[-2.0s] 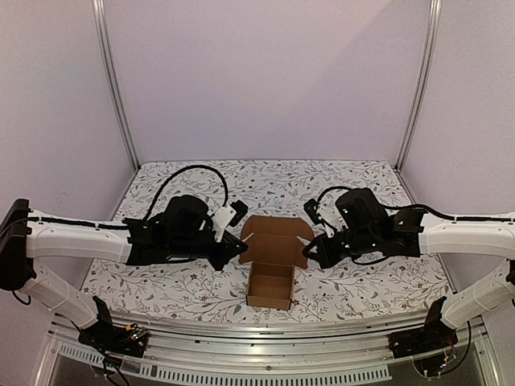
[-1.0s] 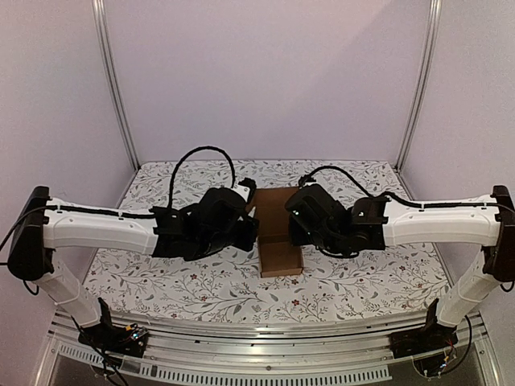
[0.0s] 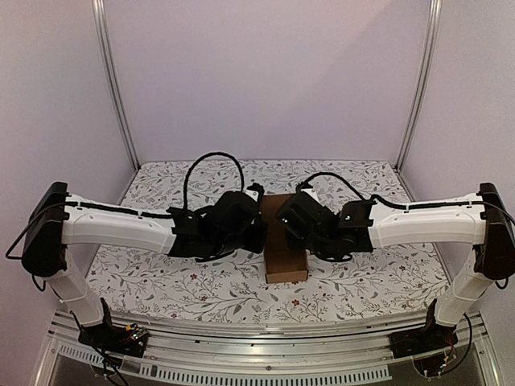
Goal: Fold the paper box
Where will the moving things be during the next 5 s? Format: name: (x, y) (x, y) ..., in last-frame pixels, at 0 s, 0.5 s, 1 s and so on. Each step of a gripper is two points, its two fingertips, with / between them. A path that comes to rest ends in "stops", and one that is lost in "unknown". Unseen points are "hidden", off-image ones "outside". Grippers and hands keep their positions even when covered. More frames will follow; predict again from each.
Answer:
brown cardboard box: (283, 240) (283, 240) (282, 242) (281, 248) (283, 251) (287, 255) (293, 259) (293, 266) (299, 270) (302, 275) (299, 278)
robot's left gripper: (263, 229)/(263, 229) (260, 229)/(261, 229) (264, 231)/(266, 232) (270, 232)/(271, 232) (269, 245)/(270, 246) (269, 250)/(269, 251) (274, 251)/(274, 251) (273, 255)/(273, 255) (282, 263)/(283, 264) (279, 263)/(285, 269) (266, 265)/(274, 273)
robot's right gripper: (297, 229)/(297, 229) (294, 230)/(295, 230) (294, 234)/(294, 234) (299, 241)/(299, 241) (298, 249)/(299, 249) (294, 252)/(306, 251) (304, 255)/(324, 252) (322, 241)/(344, 235) (311, 236)/(326, 231) (305, 248)/(315, 246) (305, 259)/(311, 258)

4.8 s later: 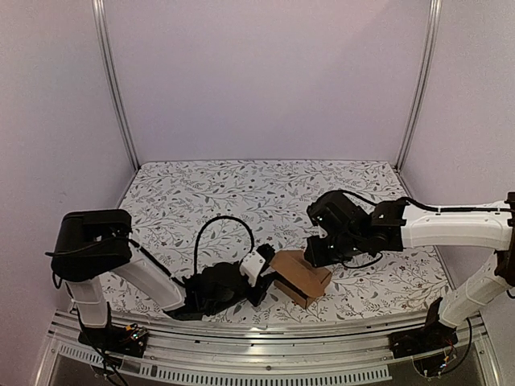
brown cardboard box: (301, 277) (296, 278) (291, 279) (286, 281) (285, 282) (286, 282) (286, 282) (285, 282) (273, 281) (269, 278) (269, 277)
robot's left gripper: (270, 265)/(278, 273) (265, 266)/(274, 274) (248, 264)/(258, 273) (227, 252)/(240, 262) (230, 227)/(245, 236) (261, 232)/(276, 243) (279, 253)/(291, 259) (274, 260)/(286, 264) (254, 268)/(267, 271) (245, 269)/(253, 270) (246, 268)/(251, 268)
robot's right gripper: (306, 256)/(313, 255) (303, 264)/(308, 263) (301, 271)/(305, 270) (298, 270)/(302, 269) (300, 270)/(311, 267) (308, 270)/(332, 267) (305, 279)/(330, 282) (296, 277)/(320, 282) (279, 269)/(301, 272) (270, 263)/(287, 264) (271, 263)/(289, 263)

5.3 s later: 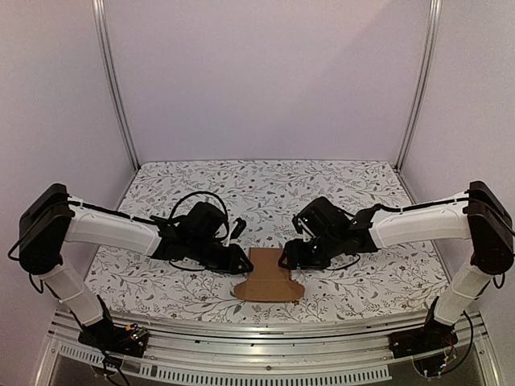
brown cardboard box: (269, 277) (270, 277) (270, 277) (270, 277) (274, 274) (275, 276) (277, 277) (279, 276) (280, 275) (279, 276) (275, 269)
robot's left gripper: (246, 268)/(252, 268) (241, 267)/(255, 267) (229, 255)/(253, 254) (230, 264)/(253, 260) (243, 269)/(263, 261) (252, 271)/(269, 260) (252, 273)/(268, 262) (254, 271)/(269, 260) (260, 268)/(272, 258) (260, 268)/(270, 259) (257, 261)/(265, 251)
robot's right gripper: (279, 264)/(298, 265) (289, 264)/(302, 266) (291, 264)/(299, 265) (292, 263)/(298, 265) (296, 265)/(302, 266) (297, 265)/(303, 266) (298, 265)/(303, 266) (301, 268)/(306, 269) (302, 269)/(306, 270) (301, 269)/(311, 270) (298, 248)/(320, 242)

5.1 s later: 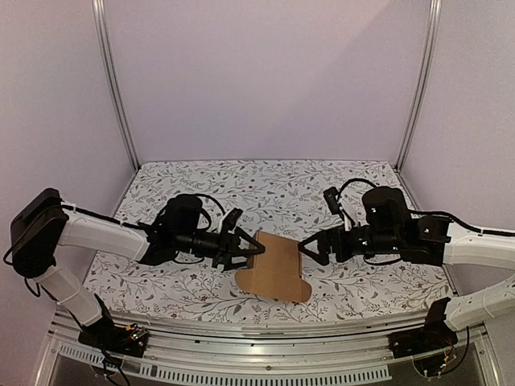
brown cardboard box: (274, 268) (249, 256) (227, 259) (213, 268) (205, 277) (202, 282) (201, 283) (203, 282) (245, 262) (261, 265) (260, 274)
robot's left gripper: (255, 260)/(263, 249) (235, 248)/(236, 234) (219, 248)/(214, 233) (208, 253)/(198, 240) (202, 260)/(191, 247) (200, 264)/(189, 252) (200, 266)/(189, 254) (199, 268)/(181, 252) (188, 239)/(188, 232) (185, 227)/(189, 224) (201, 244)/(213, 248)
robot's right gripper: (299, 248)/(321, 239) (306, 267)/(314, 226) (285, 274)/(292, 222) (264, 287)/(262, 256) (245, 290)/(238, 269) (233, 289)/(224, 272) (232, 290)/(224, 278) (234, 290)/(228, 276) (271, 280)/(270, 252) (288, 285)/(289, 255) (280, 294)/(284, 272)

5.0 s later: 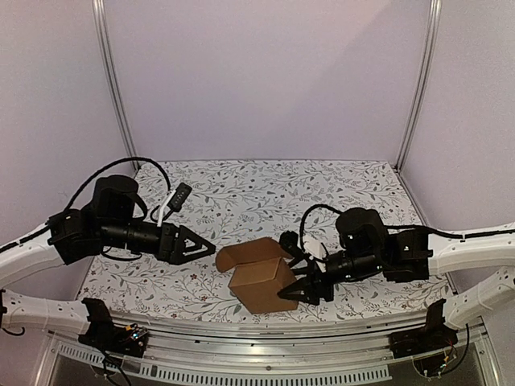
brown cardboard box: (260, 275) (260, 278) (260, 279) (260, 279) (262, 277) (263, 279) (264, 280) (265, 282) (268, 285) (275, 286) (282, 290)
robot's left gripper: (203, 246)/(215, 250) (213, 265)/(227, 270) (225, 265)/(229, 267) (231, 265)/(231, 265) (236, 262)/(236, 262) (241, 264)/(241, 264) (243, 263)/(244, 263) (243, 266)/(243, 266) (245, 271)/(246, 271) (253, 281)/(253, 281) (257, 283)/(257, 283)
robot's right gripper: (279, 294)/(283, 273) (278, 296)/(282, 277) (278, 296)/(282, 277) (277, 298)/(283, 279) (276, 296)/(285, 277) (276, 300)/(287, 282) (275, 298)/(287, 282) (276, 299)/(288, 283) (279, 302)/(291, 286) (284, 300)/(301, 282) (292, 293)/(313, 273)

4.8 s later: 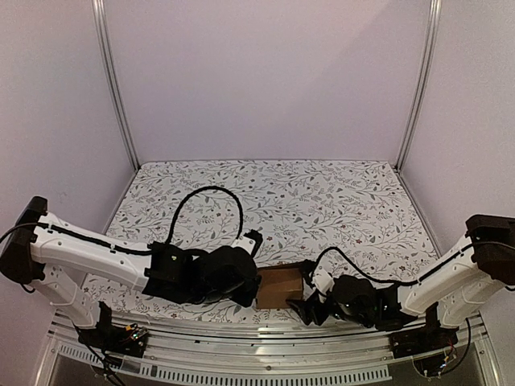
brown cardboard box: (279, 286) (284, 294) (286, 296) (286, 297) (289, 298) (290, 296) (289, 291) (286, 287) (273, 282) (263, 278) (262, 277)
robot's left gripper: (255, 283)/(256, 283) (260, 284)/(260, 284) (262, 286)/(262, 286) (262, 286)/(262, 286) (265, 287)/(265, 287) (266, 286)/(266, 286) (263, 281)/(264, 282) (257, 277)/(257, 277) (251, 272)/(251, 272) (238, 270)/(239, 270) (238, 269)/(238, 269)
robot's right gripper: (287, 299)/(307, 280) (307, 288)/(329, 264) (326, 284)/(349, 256) (317, 292)/(330, 275) (319, 285)/(325, 277) (321, 283)/(322, 283) (315, 279)/(315, 279) (305, 272)/(305, 271) (299, 264)/(299, 264) (286, 259)/(287, 259) (283, 260)/(284, 259)

